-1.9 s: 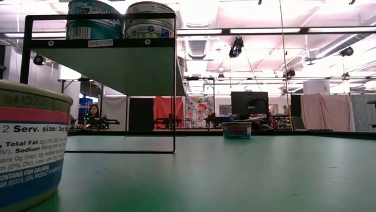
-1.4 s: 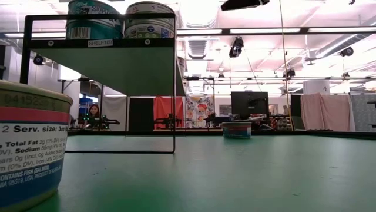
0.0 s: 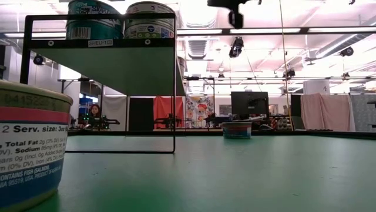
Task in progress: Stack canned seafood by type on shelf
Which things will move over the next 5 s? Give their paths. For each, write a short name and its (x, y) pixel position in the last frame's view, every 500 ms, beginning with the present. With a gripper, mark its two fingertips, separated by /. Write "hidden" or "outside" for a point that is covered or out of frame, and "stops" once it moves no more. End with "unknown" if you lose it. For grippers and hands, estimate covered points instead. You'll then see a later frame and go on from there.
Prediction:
gray-blue labeled seafood can: hidden hidden hidden hidden (181, 0) (184, 0) (193, 0) (201, 0) (205, 3) (209, 6) (210, 12)
robot's left gripper: outside outside outside outside outside (174, 1)/outside (173, 2)/outside outside outside outside outside
robot's right gripper: (207, 3)/(207, 4) (198, 3)/(198, 3) outside outside/(199, 3) outside/(193, 7) outside/(192, 0) outside outside/(210, 1) outside/(227, 5) (227, 10)/(229, 22) (217, 7)/(219, 19)

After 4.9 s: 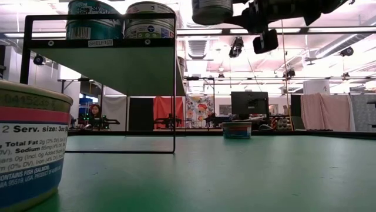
gray-blue labeled seafood can: (212, 8) (201, 25) (210, 44) (207, 49) (198, 41) (191, 45) (190, 55) (187, 58) (184, 59) (182, 58) (181, 57)
robot's right gripper: (222, 6)/(224, 18) (211, 21)/(214, 32) (220, 44)/(222, 55) (218, 45)/(219, 57) (210, 43)/(209, 55) (200, 43)/(200, 55) (200, 55)/(202, 67) (195, 56)/(197, 68) (193, 55)/(196, 67) (191, 54)/(194, 68) (190, 52)/(194, 70)

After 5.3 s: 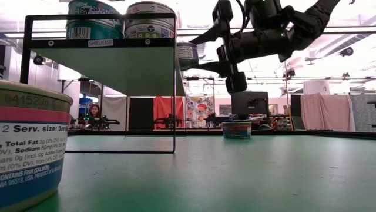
robot's right gripper: (187, 46)/(191, 65) (184, 48)/(190, 68) (183, 47)/(191, 67) (183, 47)/(192, 67) (183, 47)/(191, 67) (182, 47)/(192, 69) (181, 46)/(191, 68) (183, 46)/(193, 68) (183, 47)/(195, 71) (184, 46)/(196, 70) (198, 48)/(211, 71)

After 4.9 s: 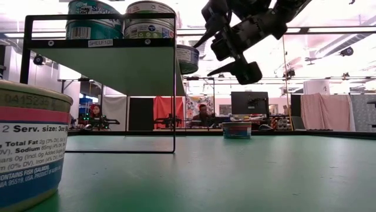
gray-blue labeled seafood can: (181, 60) (181, 59) (181, 59) (181, 59) (177, 60) (172, 61) (170, 61) (163, 61) stops
robot's right gripper: (193, 49)/(207, 73) (200, 50)/(212, 71) (215, 59)/(220, 66) (205, 65)/(205, 65) (198, 62)/(198, 63) (192, 62)/(192, 62) (190, 62)/(190, 62) (181, 66)/(181, 66) (195, 60)/(195, 61) (223, 56)/(223, 57) (233, 69)/(233, 70)

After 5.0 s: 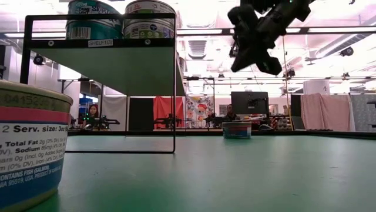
blue and pink salmon can: (237, 130) (237, 130) (237, 130) (241, 130) (255, 131) (258, 131) (258, 131) (259, 129) (261, 125) (261, 124) (256, 129)
robot's right gripper: (233, 69)/(233, 70) (242, 98)/(243, 98) (236, 116)/(236, 117) (245, 124)/(245, 124) (259, 122)/(259, 122) (251, 96)/(252, 96) (272, 114)/(272, 114) (278, 122)/(278, 122) (286, 128)/(286, 128) (292, 125)/(292, 125) (263, 122)/(263, 122)

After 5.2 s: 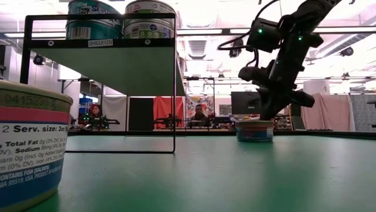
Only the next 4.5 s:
blue and pink salmon can: (254, 131) (257, 130) (262, 127) (268, 124) (271, 122) (271, 122) (271, 122) (270, 122) (264, 121) (248, 90)
robot's right gripper: (263, 122)/(263, 122) (273, 121)/(273, 121) (292, 134)/(292, 134) (292, 115)/(292, 115) (276, 64)/(275, 65) (279, 93)/(263, 95) (282, 113)/(260, 115) (277, 114)/(263, 116) (269, 117)/(256, 119) (256, 87)/(250, 94)

